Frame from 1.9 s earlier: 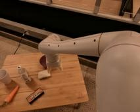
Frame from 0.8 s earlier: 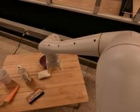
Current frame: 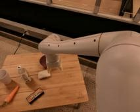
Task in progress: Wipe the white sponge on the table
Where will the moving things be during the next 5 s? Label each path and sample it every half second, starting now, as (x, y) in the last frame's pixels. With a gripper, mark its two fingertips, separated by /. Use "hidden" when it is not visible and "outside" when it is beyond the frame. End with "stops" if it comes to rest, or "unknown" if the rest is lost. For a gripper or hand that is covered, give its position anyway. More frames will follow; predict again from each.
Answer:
robot's right gripper: (49, 73)/(63, 72) (49, 72)/(62, 70) (43, 73)/(57, 68) (41, 75)/(52, 68) (42, 73)/(52, 65) (40, 75)/(49, 66) (39, 76)/(48, 67) (40, 76)/(47, 67) (39, 79)/(46, 70) (40, 79)/(46, 69) (40, 78)/(46, 69)

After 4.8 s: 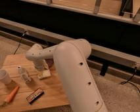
robot's right gripper: (41, 78)/(47, 69) (40, 79)/(45, 70) (41, 79)/(46, 70) (40, 79)/(45, 70) (41, 80)/(45, 71) (42, 80)/(45, 71) (42, 79)/(45, 70) (42, 80)/(45, 70) (43, 81)/(45, 71) (44, 79)/(45, 75) (45, 77)/(45, 76)

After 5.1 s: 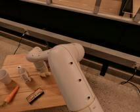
white sponge: (45, 73) (45, 72) (46, 71) (46, 71) (43, 73) (40, 74) (43, 77) (46, 79) (49, 80) (54, 79) (59, 75)
robot's right gripper: (45, 77)/(46, 76) (46, 76)/(47, 75) (47, 74)/(48, 74) (45, 73)/(45, 73) (42, 75)/(42, 75) (40, 78)/(40, 77) (44, 80)/(44, 80) (47, 82)/(47, 81) (49, 83)/(50, 82) (54, 81)/(54, 81) (60, 77)/(61, 76)

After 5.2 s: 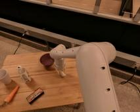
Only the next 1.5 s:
white sponge: (61, 73) (61, 69) hidden hidden
purple bowl: (47, 60) (47, 60) (46, 60) (43, 59)
robot's right gripper: (61, 74)/(62, 74) (60, 71)/(61, 70) (58, 69)/(58, 69) (51, 68)/(52, 68)

